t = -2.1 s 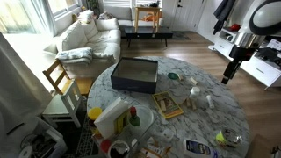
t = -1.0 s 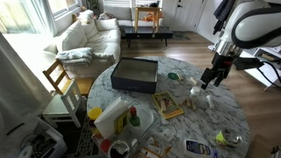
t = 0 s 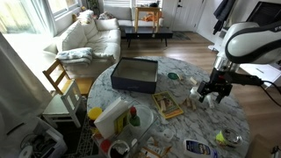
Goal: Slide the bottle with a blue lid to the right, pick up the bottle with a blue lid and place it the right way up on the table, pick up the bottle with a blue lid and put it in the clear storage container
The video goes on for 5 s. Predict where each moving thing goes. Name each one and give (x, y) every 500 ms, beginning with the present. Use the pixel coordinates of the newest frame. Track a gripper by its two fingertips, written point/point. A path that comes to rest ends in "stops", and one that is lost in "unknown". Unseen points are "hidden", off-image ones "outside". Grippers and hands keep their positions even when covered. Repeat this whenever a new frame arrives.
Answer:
white bottle with blue lid: (200, 149) (200, 149) (200, 149) (200, 149) (200, 149) (200, 149) (200, 149) (200, 149) (196, 144) (189, 137) (186, 134)
gripper: (216, 102)/(201, 102) (206, 118)/(190, 110) (212, 141)/(194, 129) (214, 142)/(195, 131) (219, 155)/(200, 147) outside outside outside outside (215, 148)/(198, 150) (215, 141)/(197, 142)

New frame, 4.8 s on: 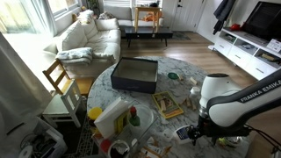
white bottle with blue lid: (186, 134) (186, 134) (186, 134) (186, 134) (186, 134) (186, 134) (186, 134) (185, 132) (185, 129) (188, 126) (190, 121)
gripper: (212, 143)/(194, 144) (224, 137)/(205, 138) (212, 127)/(195, 121) (211, 126)/(194, 119) (208, 128)/(192, 118) (203, 132)/(189, 120) (199, 136)/(185, 123) (193, 135)/(184, 126) (193, 132)/(184, 123) (198, 126)/(188, 119) (199, 116)/(187, 112)

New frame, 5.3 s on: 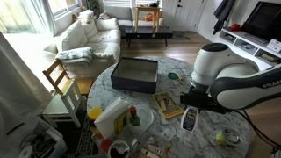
white bottle with blue lid: (190, 118) (190, 120) (188, 120) (186, 119) (184, 118) (182, 118) (182, 119) stops
gripper: (198, 112)/(186, 109) (196, 112)/(185, 109) (195, 112)/(183, 110) (190, 108)/(179, 109) (187, 108)/(177, 110) (186, 109)/(176, 111) (187, 110)/(174, 113) (187, 114)/(173, 119) (188, 112)/(174, 116) stops

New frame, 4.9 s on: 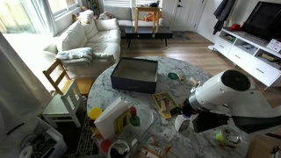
white bottle with blue lid: (183, 121) (183, 121) (183, 121) (183, 121) (183, 121) (183, 120) (180, 114) (175, 105) (169, 105) (154, 115) (139, 124)
gripper: (186, 111)/(172, 115) (187, 112)/(173, 116) (191, 110)/(176, 115) (191, 112)/(177, 116) (191, 116)/(178, 119) (190, 117)/(179, 120) (186, 110)/(175, 113) (182, 102)/(171, 105) (177, 92)/(166, 96) (158, 94)/(146, 97) (148, 116)/(133, 120)

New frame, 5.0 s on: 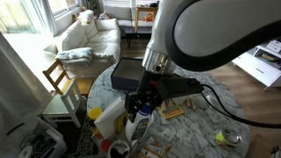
white bottle with blue lid: (139, 124) (134, 123) (129, 124) (127, 124) (125, 124) (124, 124) hidden hidden hidden hidden hidden
gripper: (148, 116)/(133, 120) (142, 116)/(128, 120) (137, 116)/(121, 119) (134, 114)/(117, 116) (133, 117)/(116, 120) (133, 118)/(115, 121) (126, 128)/(108, 136) (129, 125)/(113, 135) (131, 127)/(115, 134) (132, 127)/(117, 131) (132, 128)/(117, 129)

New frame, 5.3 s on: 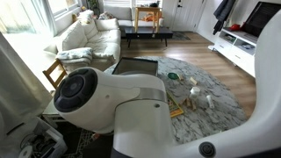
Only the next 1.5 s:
gripper: (133, 128)/(117, 128) (137, 115)/(115, 114) (136, 90)/(111, 95) (142, 72)/(118, 80)

